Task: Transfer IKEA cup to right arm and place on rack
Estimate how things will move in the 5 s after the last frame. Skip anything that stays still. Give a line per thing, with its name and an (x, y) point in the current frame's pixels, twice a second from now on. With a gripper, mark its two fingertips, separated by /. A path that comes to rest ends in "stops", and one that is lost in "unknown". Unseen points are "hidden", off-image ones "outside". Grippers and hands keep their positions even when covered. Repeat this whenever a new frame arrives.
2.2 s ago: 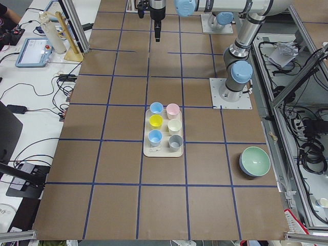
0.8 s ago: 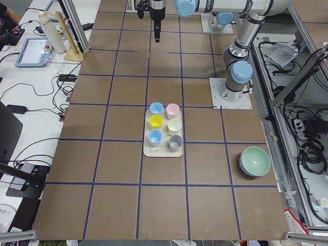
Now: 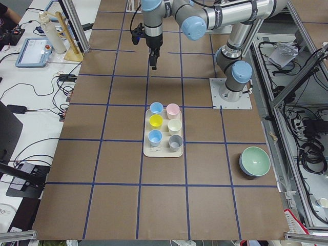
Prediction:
grey cup: (175, 143) (175, 143) (175, 143) (175, 143) (175, 143) (175, 143) (174, 143) (172, 136) (168, 121) (165, 112) hidden
robot's left gripper: (155, 75)/(158, 63) (155, 110)/(160, 96) (159, 137)/(166, 123) (165, 152)/(171, 138) (167, 156)/(174, 142) (169, 156)/(174, 144) (171, 151)/(172, 149) (170, 147)/(171, 147) (163, 136)/(163, 136) (160, 105)/(161, 104) (162, 65)/(162, 65)

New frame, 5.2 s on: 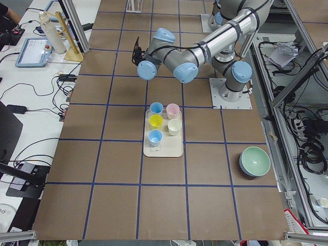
robot's left gripper: (160, 49)/(160, 48) (156, 30)/(155, 29) (153, 13)/(153, 13) (155, 5)/(155, 5) (156, 1)/(156, 1) (156, 1)/(156, 1) (156, 1)/(156, 1) (156, 4)/outside (157, 6)/outside (157, 4)/outside (161, 23)/(160, 6)
robot's right gripper: outside outside outside/(157, 0) outside/(156, 2) outside outside outside outside outside outside outside

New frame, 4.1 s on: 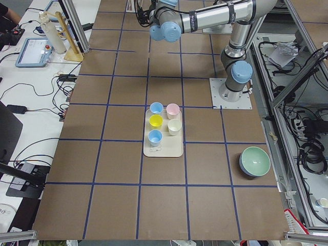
robot's left gripper: (156, 5)/outside (158, 6)/outside (161, 30)/(161, 13) (165, 37)/(164, 24) (163, 43)/(162, 32) (160, 45)/(159, 35) (157, 38)/(156, 28) (154, 38)/(153, 27) stops

